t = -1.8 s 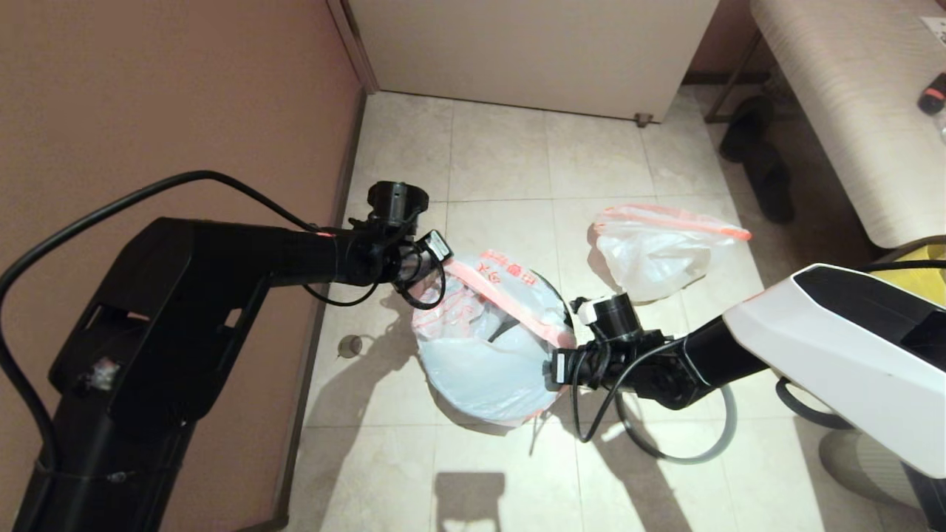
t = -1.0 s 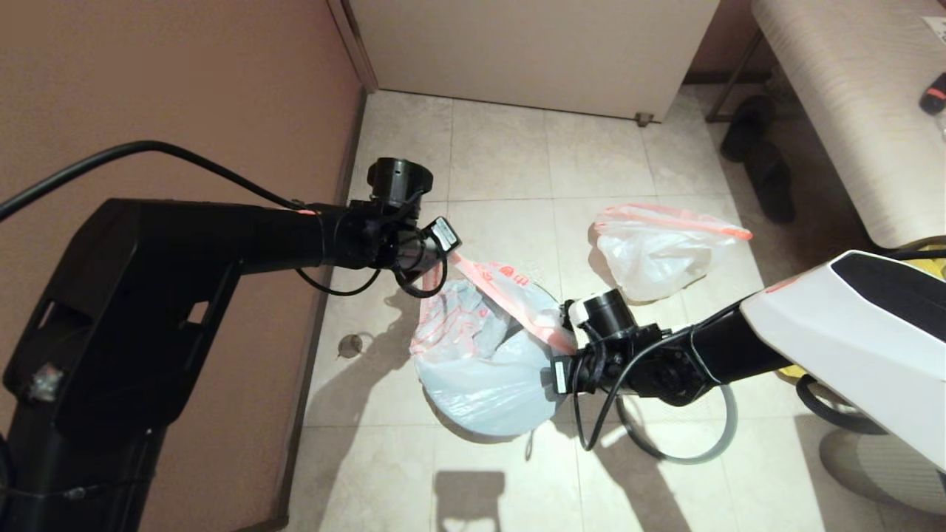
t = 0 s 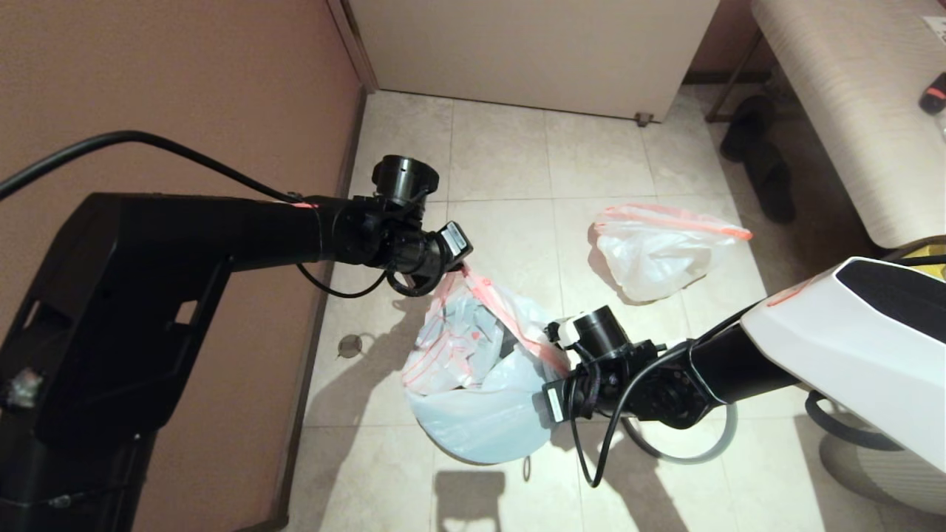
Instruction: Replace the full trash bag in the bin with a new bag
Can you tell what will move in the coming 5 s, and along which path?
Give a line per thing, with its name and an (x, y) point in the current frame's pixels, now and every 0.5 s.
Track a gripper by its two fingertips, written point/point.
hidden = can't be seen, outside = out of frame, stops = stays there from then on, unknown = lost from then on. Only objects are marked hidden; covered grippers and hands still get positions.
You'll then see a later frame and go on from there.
white plastic bin liner with red print: (482, 371) (478, 394) (486, 389) (489, 391) (491, 393) (490, 389) (489, 384) (487, 387) (481, 389) (474, 395) (463, 406)
round grey trash bin: (483, 380) (484, 403) (491, 393) (492, 395) (494, 398) (493, 393) (492, 389) (489, 392) (482, 396) (475, 403) (464, 419)
robot's left gripper: (459, 264)/(459, 263) (468, 273)/(469, 272) (427, 298)/(428, 297) (411, 324)/(412, 323) (417, 332)/(418, 332) (419, 341)/(420, 341) (428, 332)/(429, 332) (431, 311)/(432, 311) (443, 296)/(444, 296) (465, 304)/(465, 303) (463, 297)/(464, 297)
robot's right gripper: (556, 397)/(563, 395) (557, 391)/(564, 390) (563, 380)/(570, 378) (562, 380)/(568, 378) (566, 378)/(572, 377) (566, 377)/(572, 376) (561, 367)/(568, 366) (554, 371)/(560, 370) (546, 378)/(553, 377) (540, 386)/(546, 384) (531, 401)/(538, 399)

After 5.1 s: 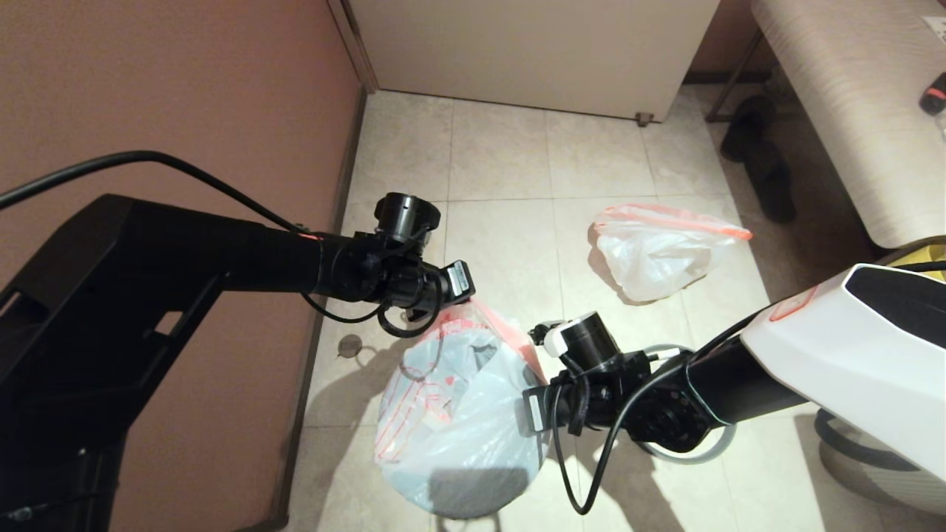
white plastic bin liner with red print: (461, 408) (468, 404) (474, 399) (483, 385) (490, 374) stops
round grey trash bin: (463, 421) (469, 416) (476, 409) (485, 394) (493, 381) (489, 376) stops
robot's left gripper: (463, 298)/(464, 298) (465, 307)/(466, 306) (451, 303)/(452, 302) (435, 281)/(436, 280) (412, 244)/(412, 243) (414, 247)/(415, 247) (412, 257)/(413, 257) (392, 240)/(393, 240) (385, 232)/(387, 231) (380, 221)/(381, 220) (388, 224)/(390, 223)
robot's right gripper: (530, 401)/(537, 399) (529, 385)/(535, 384) (545, 372)/(551, 371) (555, 354)/(562, 353) (554, 347)/(559, 346) (546, 353)/(576, 347) (552, 339)/(580, 333) (536, 301)/(537, 301) (539, 332)/(540, 332) (503, 334)/(503, 333) (490, 375)/(491, 374)

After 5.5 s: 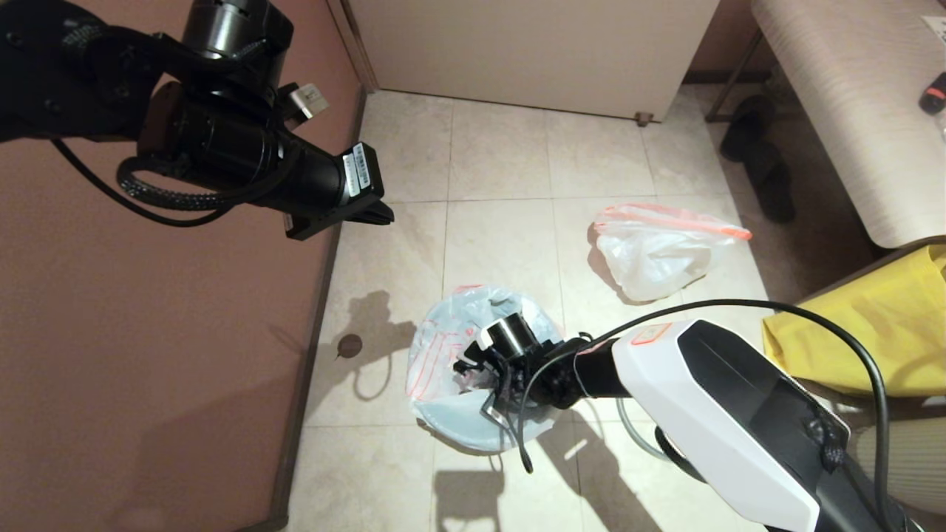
white plastic bin liner with red print: (486, 368) (505, 379) (514, 383) (522, 386) (526, 388) (526, 388) (525, 386) (524, 386) (518, 382) (485, 354) (467, 334)
round grey trash bin: (488, 374) (505, 382) (514, 386) (521, 389) (525, 390) (524, 390) (523, 389) (523, 389) (518, 385) (485, 361) (467, 343)
robot's left gripper: (387, 218)/(388, 217) (390, 217)/(391, 217) (392, 218)/(393, 218) (397, 223)/(399, 222) (399, 229)/(400, 229) (411, 234)/(412, 234) (409, 226)/(410, 226) (412, 227)/(413, 226) (413, 231)/(414, 230) (416, 234)/(417, 234) (420, 240)/(422, 239)
robot's right gripper: (501, 391)/(501, 390) (533, 398)/(533, 397) (566, 394)/(566, 393) (553, 385)/(553, 383) (529, 400)/(530, 399) (523, 393)/(524, 392) (520, 373)/(521, 372) (655, 382)/(657, 381) (626, 434)/(627, 433) (555, 381)/(556, 381) (607, 360)/(608, 360)

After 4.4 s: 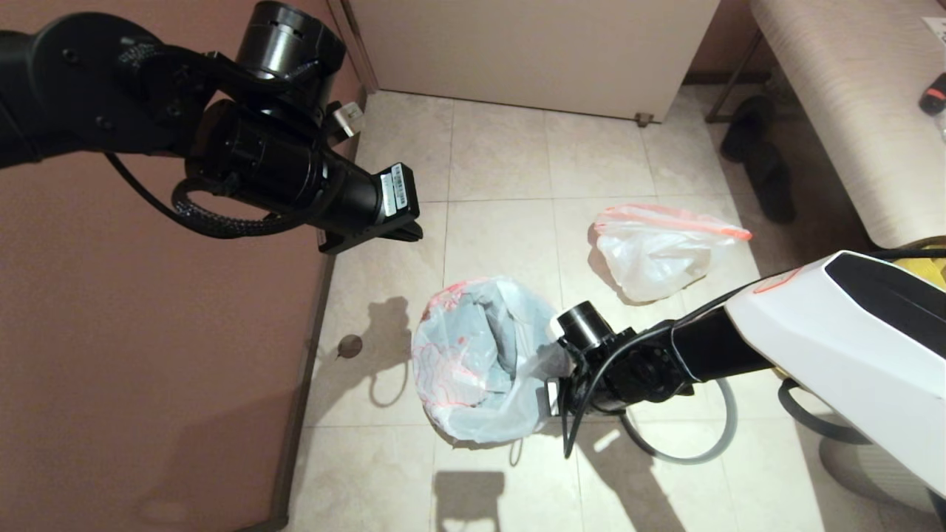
white plastic bin liner with red print: (489, 359) (469, 336) stops
round grey trash bin: (489, 365) (469, 344) stops
grey bin rim ring: (676, 403) (676, 403) (676, 403) (676, 403) (676, 403) (676, 403) (677, 397) (694, 365) (661, 302) (568, 309) (475, 317)
robot's left gripper: (416, 234)/(417, 234) (420, 239)/(421, 239) (424, 243)/(425, 243) (429, 255)/(430, 254) (437, 265)/(438, 265) (437, 266)/(438, 265) (437, 264)/(438, 264) (416, 237)/(418, 236) (396, 209)/(397, 209) (387, 200)/(388, 199) (371, 190)/(372, 190)
robot's right gripper: (566, 401)/(568, 401) (577, 360)/(578, 360) (708, 370)/(709, 370) (740, 380)/(742, 381) (731, 398)/(754, 401) (723, 406)/(752, 409) (735, 414)/(738, 414) (759, 380)/(762, 380) (740, 280)/(744, 280) (627, 237)/(631, 237) (547, 290)/(551, 289)

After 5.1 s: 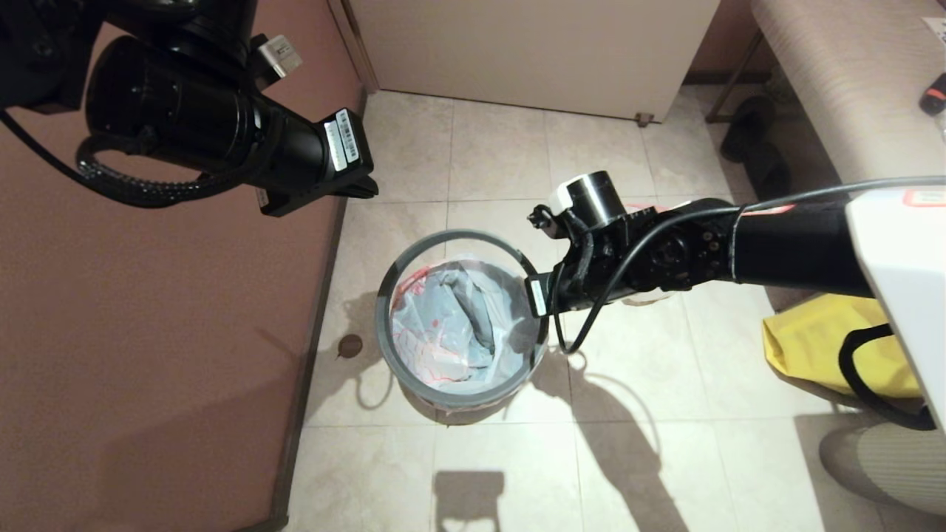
grey bin rim ring: (463, 318) (456, 338) (459, 343) (464, 336) (467, 326) stops
robot's left gripper: (370, 190)/(371, 189) (362, 185)/(363, 184) (344, 182)/(345, 181) (340, 178)/(342, 177) (340, 176)/(342, 176) (343, 178)/(344, 178) (344, 180)/(346, 180) (345, 181)/(346, 180) (346, 182)/(347, 181) (379, 211)/(381, 210) (419, 314)/(420, 313)
robot's right gripper: (541, 297)/(545, 296) (520, 321)/(524, 321) (535, 320)/(538, 319) (538, 307)/(541, 306) (539, 298)/(543, 297) (539, 302)/(543, 301) (536, 308)/(540, 307) (529, 313)/(548, 307) (518, 315)/(559, 302) (539, 301)/(584, 300) (572, 305)/(573, 305)

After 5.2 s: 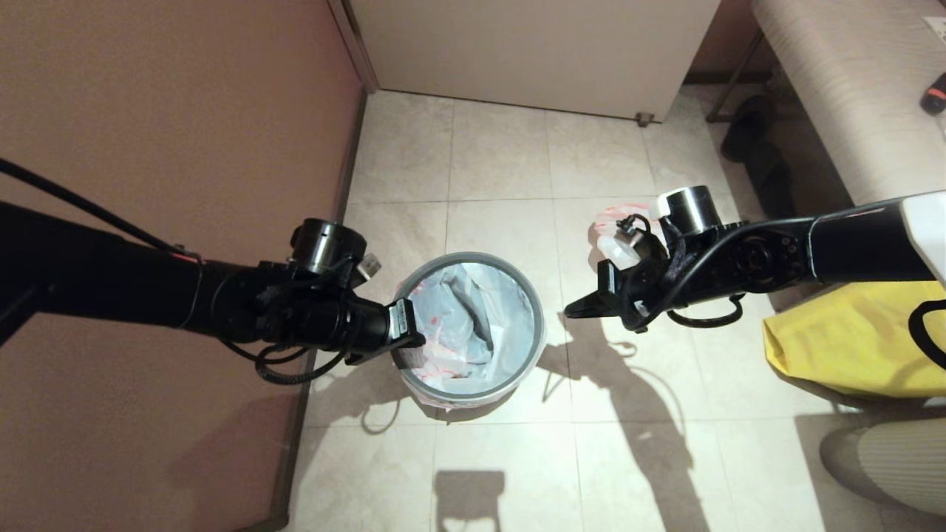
robot's left gripper: (418, 339)/(419, 339) (418, 340)/(419, 340) (422, 358)/(423, 358) (425, 368)/(425, 368) (425, 351)/(426, 351) (426, 348)/(427, 348) (407, 302)/(408, 302) (304, 285)/(306, 285) (32, 288)/(34, 287) outside outside
robot's right gripper: (569, 310)/(570, 311) (548, 308)/(549, 309) (523, 309)/(523, 309) (518, 324)/(518, 324) (516, 328)/(516, 328) (517, 328)/(518, 329) (538, 275)/(539, 275) (685, 247)/(686, 248) outside outside outside

